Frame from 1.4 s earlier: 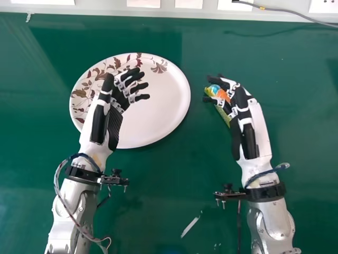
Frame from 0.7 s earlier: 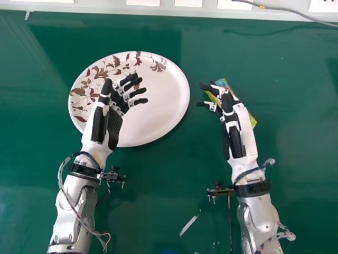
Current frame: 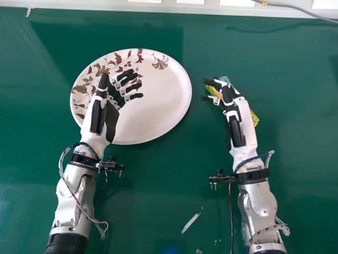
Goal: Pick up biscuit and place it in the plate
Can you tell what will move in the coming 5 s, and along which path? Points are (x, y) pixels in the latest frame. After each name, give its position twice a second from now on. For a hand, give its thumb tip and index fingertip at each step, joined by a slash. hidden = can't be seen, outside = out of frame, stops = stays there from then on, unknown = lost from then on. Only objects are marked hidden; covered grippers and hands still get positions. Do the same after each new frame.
left robot hand: (105, 75)/(133, 70) (102, 69)/(130, 65) (98, 63)/(127, 59) (95, 57)/(125, 53) (94, 55)/(124, 51) (93, 54)/(123, 49) (92, 53)/(122, 48) (92, 54)/(120, 48) (92, 55)/(119, 49) stops
right robot hand: (226, 87)/(204, 81) (229, 80)/(204, 75) (231, 73)/(204, 69) (234, 67)/(204, 63) (234, 63)/(205, 60) (234, 60)/(205, 56) (240, 53)/(211, 48) (256, 42)/(226, 34) (265, 33)/(237, 22) (262, 26)/(238, 14) (247, 25)/(237, 9)

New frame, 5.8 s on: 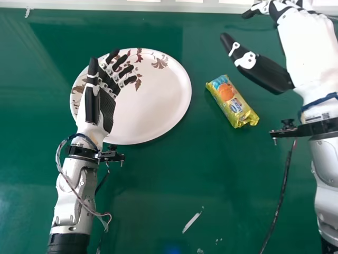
right robot hand: (222, 35)/(243, 16) (218, 40)/(239, 25) (219, 42)/(241, 28) (215, 53)/(236, 42) (212, 63)/(238, 39) (209, 69)/(238, 36) (208, 78)/(235, 48) (206, 85)/(230, 58) (204, 92)/(227, 66) (206, 98)/(228, 71) (210, 101)/(232, 75)

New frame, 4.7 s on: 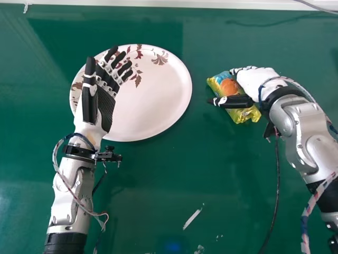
yellow biscuit packet: (234, 97) (234, 96) (235, 95) (237, 94) (240, 94) (243, 95) (245, 95) (246, 95) (247, 93) (250, 87) (252, 80)
left robot hand: (90, 58)/(116, 47) (87, 58)/(114, 47) (86, 58)/(112, 47) (84, 58)/(110, 47) (79, 57)/(108, 48) (74, 57)/(105, 48) (70, 57)/(102, 48) stops
right robot hand: (207, 101)/(230, 73) (212, 102)/(234, 76) (217, 102)/(237, 77) (222, 102)/(240, 77) (224, 98)/(242, 77) (226, 94)/(245, 77) (228, 91)/(247, 77) (229, 90)/(248, 76) (230, 87)/(251, 73) (232, 80)/(254, 66) (233, 71)/(257, 57)

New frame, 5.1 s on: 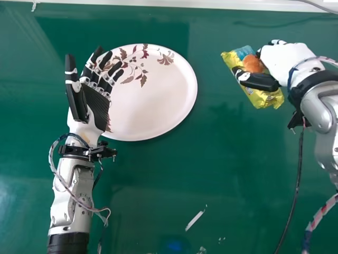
yellow biscuit packet: (252, 77) (250, 63) (237, 58) (221, 50) (203, 43) (185, 35) (168, 34) (156, 37) (149, 40) (147, 48) (152, 58)
left robot hand: (69, 55)/(101, 47) (70, 55)/(102, 47) (70, 55)/(104, 47) (71, 55)/(104, 48) (72, 55)/(105, 49) (72, 56)/(106, 49) (71, 56)/(104, 49) (71, 56)/(104, 49) (71, 55)/(106, 48) stops
right robot hand: (233, 69)/(258, 55) (230, 55)/(255, 39) (215, 50)/(242, 30) (199, 44)/(225, 21) (182, 36)/(208, 12) (165, 28)/(191, 4) (149, 30)/(173, 6) (138, 32)/(160, 9) (131, 37)/(150, 15) (129, 46)/(146, 24) (134, 57)/(150, 36)

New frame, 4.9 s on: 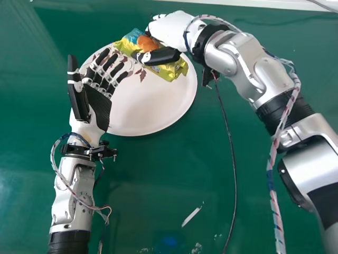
yellow biscuit packet: (151, 56) (157, 67) (157, 75) (157, 80) stops
right robot hand: (133, 55)/(148, 33) (138, 65)/(155, 47) (139, 75)/(154, 57) (138, 80)/(152, 62) (136, 81)/(149, 63) (134, 81)/(148, 63) (134, 80)/(147, 61) (135, 80)/(147, 60) (135, 82)/(146, 55) (133, 77)/(142, 48) (129, 69)/(139, 39)

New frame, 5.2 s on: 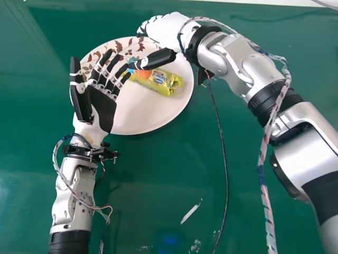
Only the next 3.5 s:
right robot hand: (128, 66)/(138, 35) (121, 56)/(130, 24) (118, 47)/(129, 13) (116, 32)/(127, 2) (128, 23)/(142, 0) (142, 12)/(164, 0) (157, 1)/(186, 0) (173, 0)/(203, 0)

